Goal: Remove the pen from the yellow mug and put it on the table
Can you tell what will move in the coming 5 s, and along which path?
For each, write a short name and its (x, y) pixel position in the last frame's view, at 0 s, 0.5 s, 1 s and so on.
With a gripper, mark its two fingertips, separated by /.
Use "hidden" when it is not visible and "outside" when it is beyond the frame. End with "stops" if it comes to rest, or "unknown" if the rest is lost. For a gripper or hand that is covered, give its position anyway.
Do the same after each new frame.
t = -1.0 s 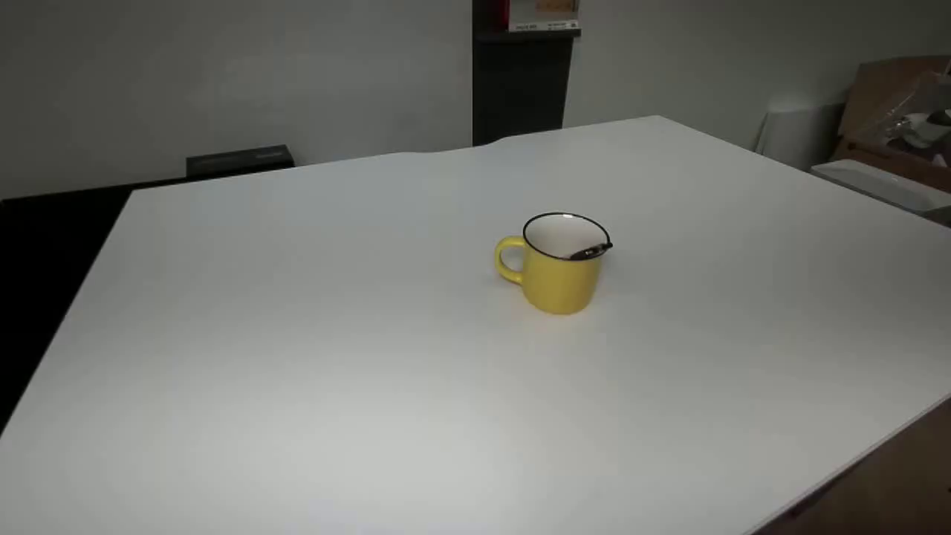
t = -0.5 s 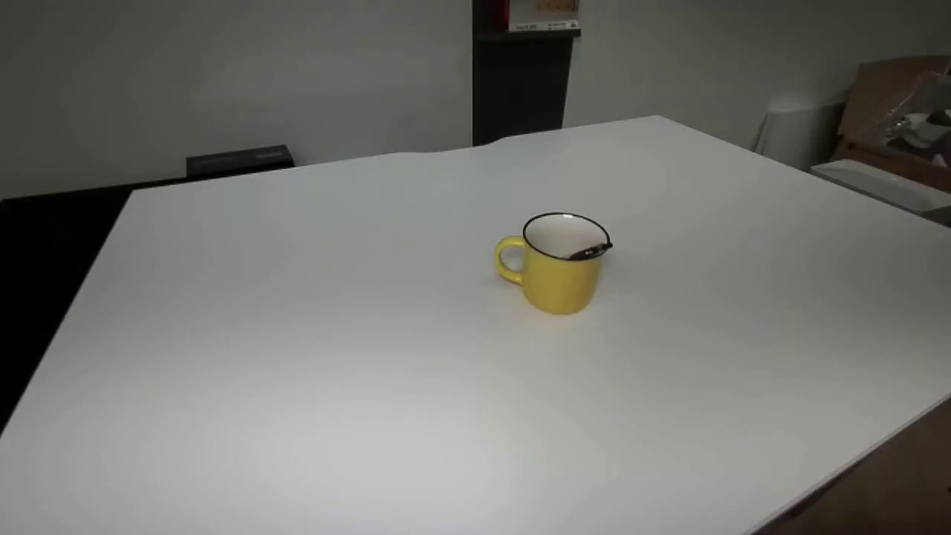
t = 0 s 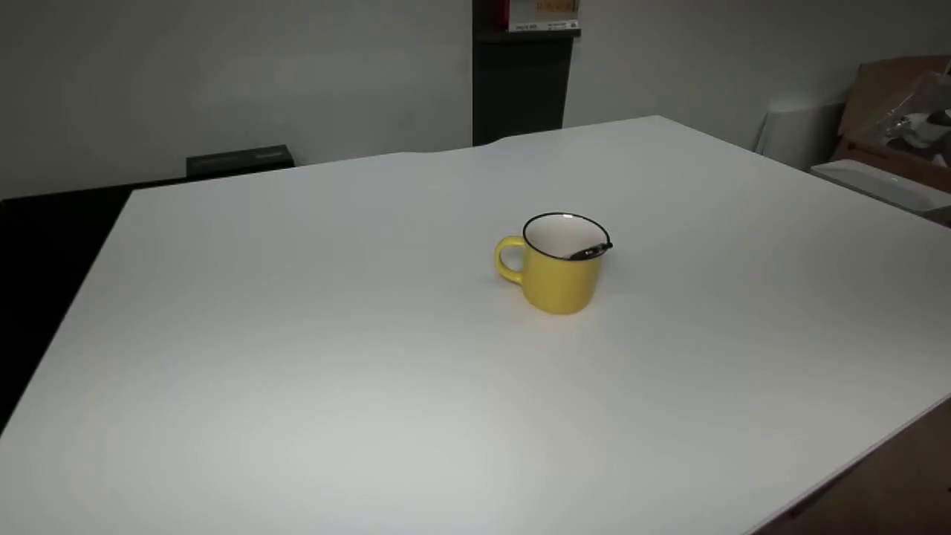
black pen: (575, 260) (575, 260) (575, 260) (575, 260) (575, 260) (575, 260) (575, 260) (575, 260) (575, 260) (574, 263) (597, 242)
gripper: outside outside outside (757, 45)/(683, 68) (735, 117)/(667, 145) (731, 114)/(666, 146) (695, 175)/(641, 217) (641, 218)/(590, 260) (617, 236)/(577, 268) (602, 248)/(588, 258) (626, 235)/(615, 240)

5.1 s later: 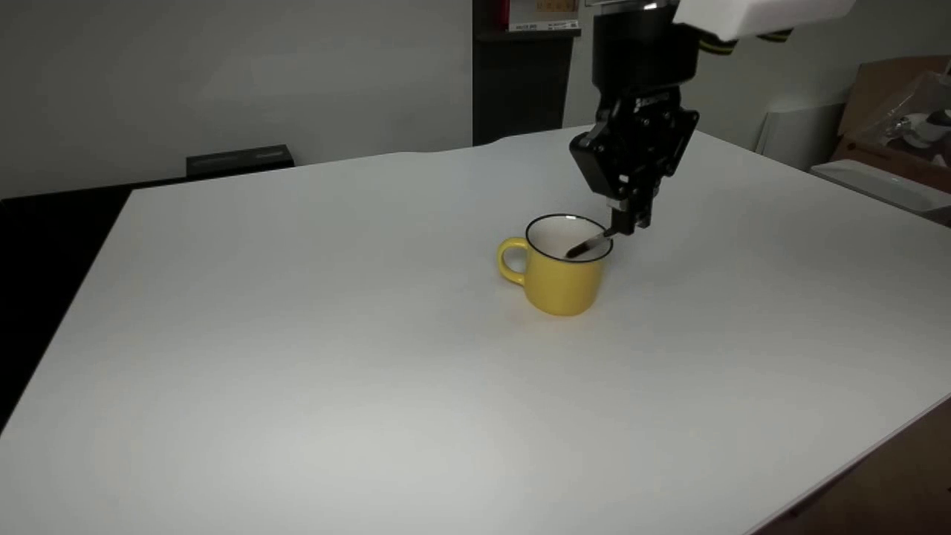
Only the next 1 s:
black pen: (603, 236) (636, 129) (636, 140)
gripper: (636, 223)/(624, 229) (682, 94)/(670, 100) (674, 129)/(664, 134)

